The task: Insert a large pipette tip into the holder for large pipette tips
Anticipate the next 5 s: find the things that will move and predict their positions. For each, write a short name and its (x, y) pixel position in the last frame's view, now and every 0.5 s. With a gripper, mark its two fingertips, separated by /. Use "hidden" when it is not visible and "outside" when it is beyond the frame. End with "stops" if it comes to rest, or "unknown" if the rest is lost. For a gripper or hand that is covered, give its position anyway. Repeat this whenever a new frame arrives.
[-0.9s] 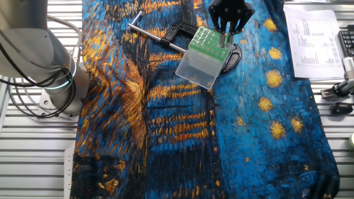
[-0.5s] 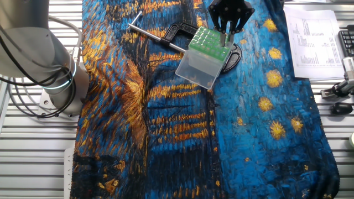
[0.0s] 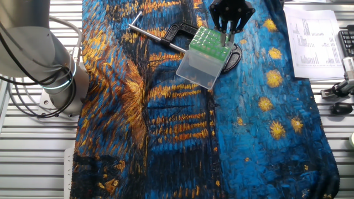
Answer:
gripper: (225, 46)/(228, 46) (226, 44)/(228, 44) (226, 45)/(228, 45) (226, 45)/(229, 45) (226, 44)/(229, 44) (226, 44)/(229, 44) (226, 45)/(229, 45) (226, 43)/(229, 43) (224, 39)/(227, 39) stops

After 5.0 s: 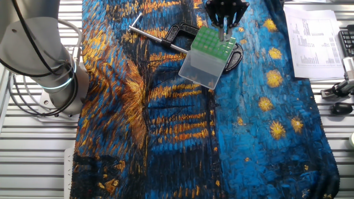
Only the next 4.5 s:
gripper: (223, 40)/(226, 40) (222, 40)/(227, 40) (222, 36)/(229, 37) (224, 38)/(231, 38) (230, 45)/(230, 45) (230, 48)/(230, 48) (231, 54)/(231, 54) (230, 65)/(230, 65) (230, 73)/(230, 73) (230, 74)/(230, 74)

